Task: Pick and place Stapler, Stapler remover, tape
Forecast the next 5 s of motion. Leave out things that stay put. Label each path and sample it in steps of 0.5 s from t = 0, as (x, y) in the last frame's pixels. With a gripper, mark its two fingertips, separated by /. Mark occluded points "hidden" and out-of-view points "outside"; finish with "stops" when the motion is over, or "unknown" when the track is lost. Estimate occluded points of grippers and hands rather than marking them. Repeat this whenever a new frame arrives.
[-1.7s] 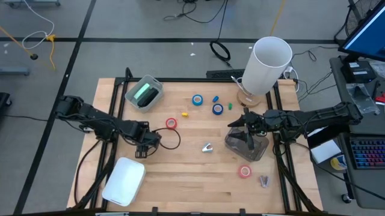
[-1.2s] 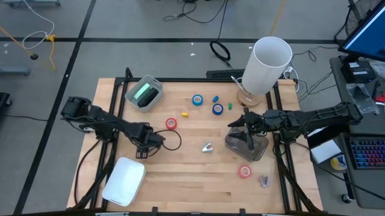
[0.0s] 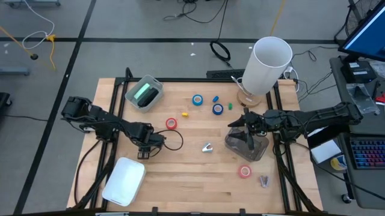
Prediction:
robot's left gripper: (149, 140)/(148, 146) (148, 142)/(148, 144) (153, 136)/(153, 138) (155, 110)/(156, 113) (147, 87)/(149, 89) (153, 83)/(155, 85) (158, 84)/(160, 86) (159, 88)/(161, 90) (159, 89)/(161, 91) (157, 86)/(163, 90) (148, 77)/(154, 83)

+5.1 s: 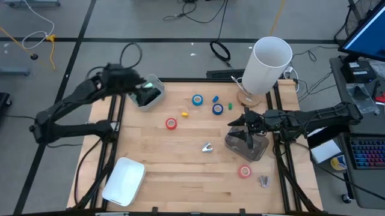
robot's left gripper: (147, 81)/(152, 88) (164, 101)/(167, 109) (184, 106)/(185, 115) (188, 103)/(189, 111) (185, 108)/(185, 116) (186, 108)/(185, 116) (185, 112)/(185, 119) (185, 114)/(186, 117) (186, 101)/(187, 104) (153, 76)/(156, 78) (149, 81)/(152, 81)

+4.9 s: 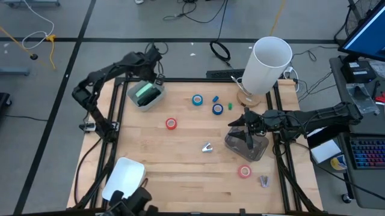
robot's left gripper: (149, 79)/(152, 80) (155, 80)/(158, 81) (163, 82)/(165, 82) (192, 89)/(193, 89) (193, 95)/(193, 95) (189, 87)/(189, 88) (180, 94)/(181, 95) (171, 92)/(171, 93) (165, 94)/(166, 95) stops
robot's right gripper: (228, 133)/(228, 125) (228, 133)/(228, 125) (228, 133)/(228, 125) (228, 133)/(228, 125) (227, 133)/(227, 124) (226, 127)/(227, 118) (224, 116)/(225, 108) (210, 108)/(211, 99) (201, 98)/(204, 90) (200, 94)/(204, 88) (195, 90)/(200, 85)

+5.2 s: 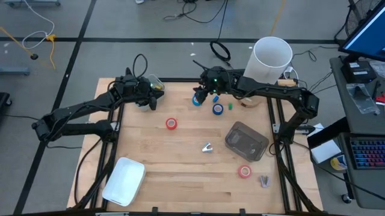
robot's right gripper: (194, 88)/(199, 83) (197, 97)/(203, 92) (205, 103)/(211, 100) (210, 104)/(217, 102) (220, 104)/(228, 104) (229, 108)/(236, 108) (227, 105)/(235, 106) (227, 107)/(233, 109) (228, 107)/(232, 107) (227, 104)/(230, 105) (209, 94)/(212, 94)

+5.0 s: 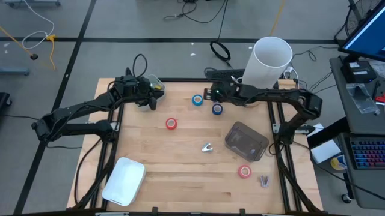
small green piece: hidden (194, 89) (189, 94) (189, 94) (191, 95) (191, 95) (190, 95) (189, 95) (189, 95) hidden hidden
robot's left gripper: (164, 92)/(165, 93) (170, 92)/(170, 92) (173, 91)/(175, 94) (187, 93)/(188, 96) (189, 93)/(190, 97) (188, 93)/(189, 96) (187, 91)/(187, 93) (188, 93)/(188, 95) (190, 94)/(190, 97) (191, 97)/(191, 100) (194, 97)/(193, 98)
robot's right gripper: (211, 94)/(213, 95) (192, 91)/(194, 90) (187, 96)/(188, 95) (186, 98)/(187, 97) (186, 99)/(187, 98) stops

